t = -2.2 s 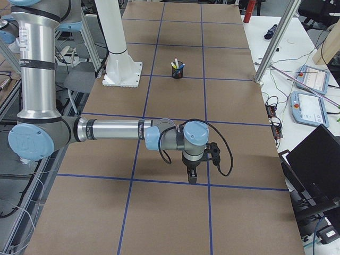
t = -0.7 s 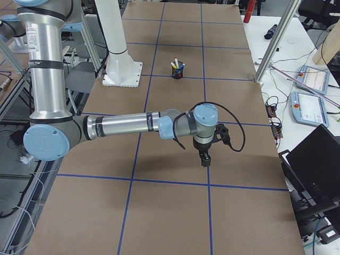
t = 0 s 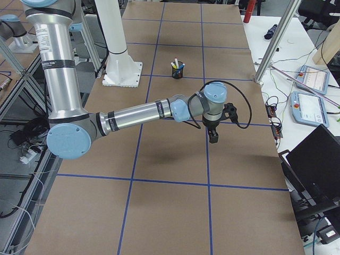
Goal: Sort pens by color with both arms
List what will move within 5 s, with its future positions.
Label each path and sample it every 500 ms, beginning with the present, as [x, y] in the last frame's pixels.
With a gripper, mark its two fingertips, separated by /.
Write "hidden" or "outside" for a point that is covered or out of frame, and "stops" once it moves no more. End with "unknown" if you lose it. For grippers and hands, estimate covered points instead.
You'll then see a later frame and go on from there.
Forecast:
robot's left gripper: outside outside [201, 4]/[200, 8] [200, 12]/[198, 17] [198, 16]/[197, 20] stops
robot's right gripper: [206, 125]/[211, 141] [209, 102]/[211, 117] [208, 85]/[209, 98] [200, 72]/[200, 84] [191, 65]/[190, 75] [187, 61]/[185, 69] [186, 57]/[185, 65] [186, 60]/[186, 66] [185, 62]/[185, 67] stops

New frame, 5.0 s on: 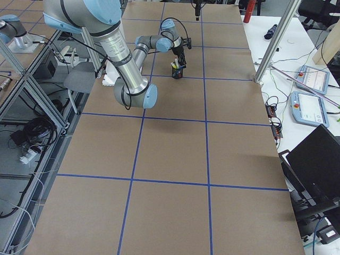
blue marker pen: [179, 70] [179, 68] [180, 67] [184, 65] [191, 63] [199, 61] [214, 66] [230, 74] [240, 81] [236, 86] [227, 89]
robot's right gripper: [185, 64]/[185, 68] [185, 65]/[185, 67] [186, 63]/[186, 64] [189, 60]/[189, 61] [196, 56]/[196, 58] [205, 54]/[205, 55] [218, 59]/[218, 61] [235, 65]/[235, 66] [244, 72]/[244, 73] [243, 76]/[242, 78] [239, 74]/[237, 79]

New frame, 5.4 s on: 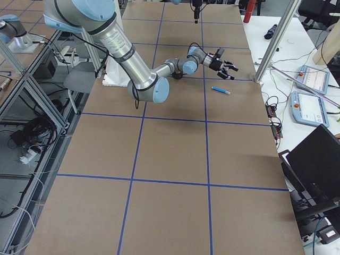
robot's left gripper: [197, 19]/[196, 24] [198, 19]/[196, 23] [199, 21]/[199, 26] [195, 30]/[195, 35] [189, 41]/[190, 47] [183, 49]/[183, 54] [179, 53]/[178, 57] [176, 55]/[174, 58] [176, 57]/[174, 60] stops
robot's right gripper: [238, 71]/[234, 79] [235, 64]/[232, 73] [235, 67]/[233, 76] [229, 77]/[229, 86] [223, 86]/[224, 96] [222, 87]/[225, 98] stops

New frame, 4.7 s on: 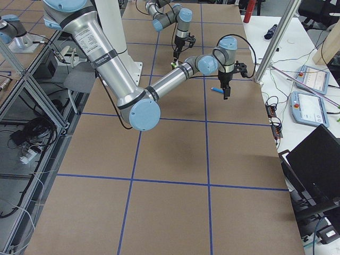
white marker with red cap: [177, 67] [178, 66] [178, 65] [179, 60] [185, 55] [192, 50] hidden hidden hidden [225, 86] [225, 86]
robot's left gripper: [177, 59]/[175, 61] [176, 59]/[175, 61] [176, 59]/[175, 60] [177, 53]/[176, 53] [179, 42]/[178, 43] [187, 44]/[187, 45] [202, 55]/[202, 56] [216, 68]/[215, 69] [221, 74]/[221, 76] [222, 76]/[222, 78] [222, 73]/[221, 79]

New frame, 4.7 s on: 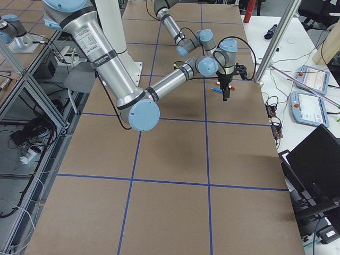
robot's left gripper: [222, 76]/[222, 78] [222, 72]/[221, 79] [221, 69]/[219, 76] [213, 61]/[210, 67] [200, 48]/[197, 53] [191, 39]/[188, 44] [191, 34]/[186, 39] [192, 32]/[187, 37] stops
robot's right gripper: [222, 90]/[225, 100] [222, 89]/[225, 100] [222, 89]/[225, 100] [222, 88]/[225, 99] [221, 84]/[224, 95] [214, 74]/[216, 84] [203, 64]/[204, 75] [191, 61]/[192, 70] [183, 60]/[185, 68] [181, 60]/[182, 66] [179, 60]/[179, 66]

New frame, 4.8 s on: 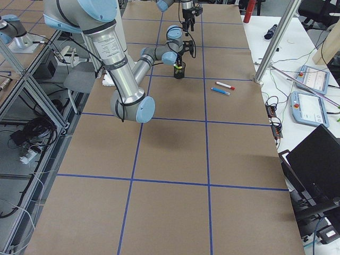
green highlighter pen: [178, 70] [178, 70] [178, 70] [179, 69] [181, 65] [185, 56] [191, 49] [205, 51] [217, 56] [229, 64] [231, 68]
robot's right gripper: [180, 59]/[180, 66] [177, 61]/[176, 68] [176, 63]/[175, 68] [176, 64]/[175, 66] [177, 61]/[176, 63] [178, 52]/[178, 54] [187, 43]/[187, 45] [200, 46]/[200, 48] [214, 51]/[213, 52] [224, 58]/[223, 59] [229, 66]/[229, 68]

